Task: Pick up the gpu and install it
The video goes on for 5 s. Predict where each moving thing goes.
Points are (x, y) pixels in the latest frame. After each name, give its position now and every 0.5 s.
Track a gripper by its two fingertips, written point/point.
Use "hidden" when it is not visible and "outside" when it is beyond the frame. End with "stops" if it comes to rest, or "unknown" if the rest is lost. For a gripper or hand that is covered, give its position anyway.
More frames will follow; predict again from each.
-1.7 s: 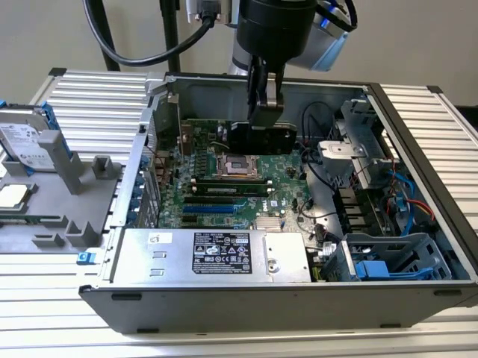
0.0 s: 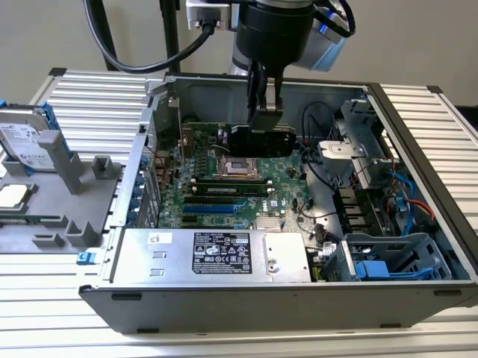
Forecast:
graphics card with black cooler: (237, 139) (237, 141) (237, 143) (237, 145) (237, 146) (237, 147) (236, 148) (236, 153) (236, 156) stops
robot gripper: (261, 132)/(260, 127) (260, 134)/(260, 128) (260, 135)/(259, 130) (260, 136)/(259, 131) (260, 138)/(259, 133) (260, 140)/(259, 135) (259, 142)/(258, 136) (259, 146)/(258, 141) (258, 150)/(258, 144) stops

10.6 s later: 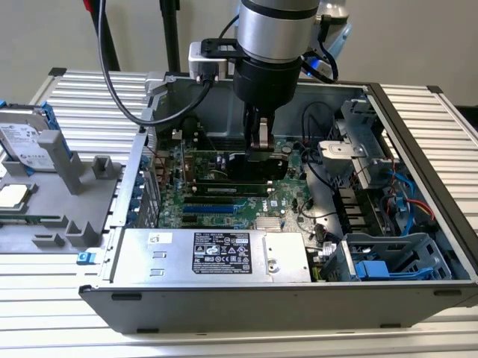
graphics card with black cooler: (235, 165) (234, 166) (234, 166) (234, 167) (233, 169) (231, 171) (230, 173) (229, 174) stops
robot gripper: (257, 161)/(256, 156) (257, 162)/(256, 157) (256, 163)/(256, 158) (256, 164)/(256, 158) (255, 166)/(255, 161) (253, 168)/(252, 163) (252, 170)/(252, 165) (252, 172)/(251, 166) stops

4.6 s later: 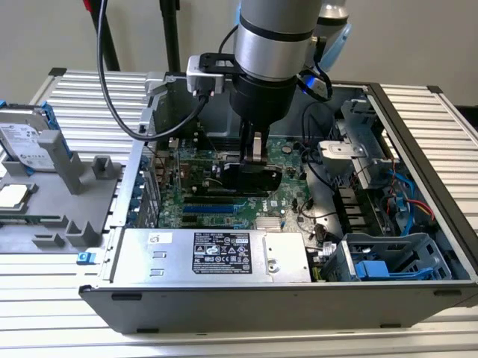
graphics card with black cooler: (229, 175) (226, 176) (221, 179) (217, 181) (217, 181) (216, 182) (214, 183) (212, 184) (210, 185) stops
robot gripper: (252, 172)/(251, 167) (249, 174)/(248, 169) (244, 177)/(243, 172) (240, 180)/(240, 175) (240, 180)/(240, 175) (238, 181)/(238, 175) (236, 182)/(236, 176) (233, 183)/(233, 177) (232, 184)/(232, 179) (230, 185)/(230, 180) (229, 187)/(229, 182)

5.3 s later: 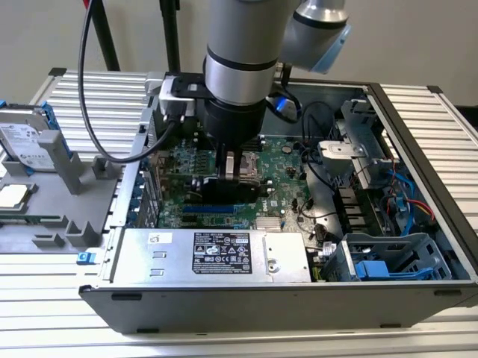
graphics card with black cooler: (207, 188) (205, 189) (204, 190) (202, 191) (201, 192) (200, 193) stops
robot gripper: (228, 188)/(228, 183) (226, 189)/(226, 184) (224, 190)/(225, 185) (222, 191)/(223, 186) (221, 193)/(222, 187) (220, 194)/(221, 188) stops

